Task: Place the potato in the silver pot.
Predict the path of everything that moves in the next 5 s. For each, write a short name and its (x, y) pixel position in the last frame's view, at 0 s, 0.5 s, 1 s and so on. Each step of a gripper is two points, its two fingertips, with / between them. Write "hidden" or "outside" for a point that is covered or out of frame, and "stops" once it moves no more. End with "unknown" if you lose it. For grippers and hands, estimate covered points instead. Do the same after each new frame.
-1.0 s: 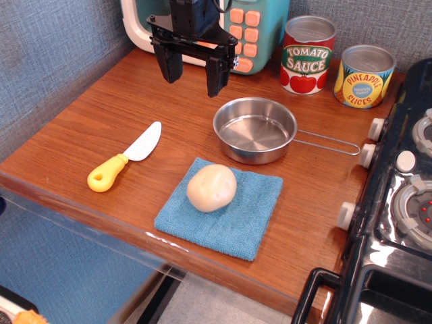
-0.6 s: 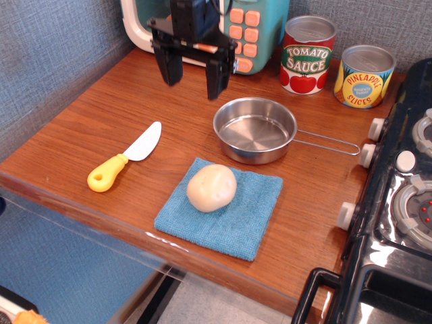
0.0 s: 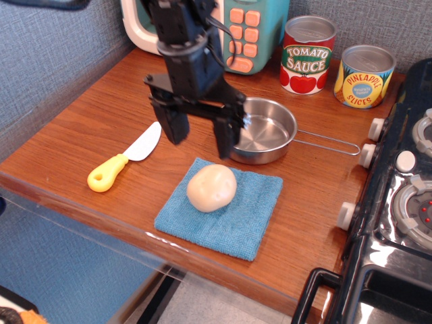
beige potato: (211, 188) (211, 188) (211, 188) (207, 188) (201, 187) (209, 187) (246, 180) (242, 179) stops
black robot gripper: (177, 142)/(225, 158) (186, 163)/(235, 183) (186, 172)/(235, 195) (178, 181)/(226, 201) (174, 191)/(222, 209) (184, 180)/(222, 194) (217, 122)/(229, 126) (221, 137)/(241, 142) (209, 161)/(261, 172) (208, 173)/(260, 185) (215, 185)/(266, 196)

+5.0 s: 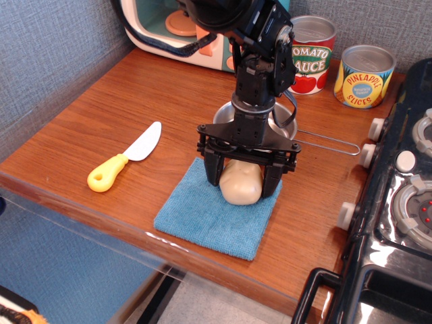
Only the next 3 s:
beige potato: (241, 180) (243, 166) (248, 104) (245, 112) (246, 108) (247, 101) (258, 107)
black robot gripper: (215, 185)/(266, 196) (218, 171)/(268, 182) (224, 111)/(273, 118) (221, 119)/(267, 125) (221, 116)/(270, 122) (224, 108)/(271, 114) (234, 113)/(280, 120)

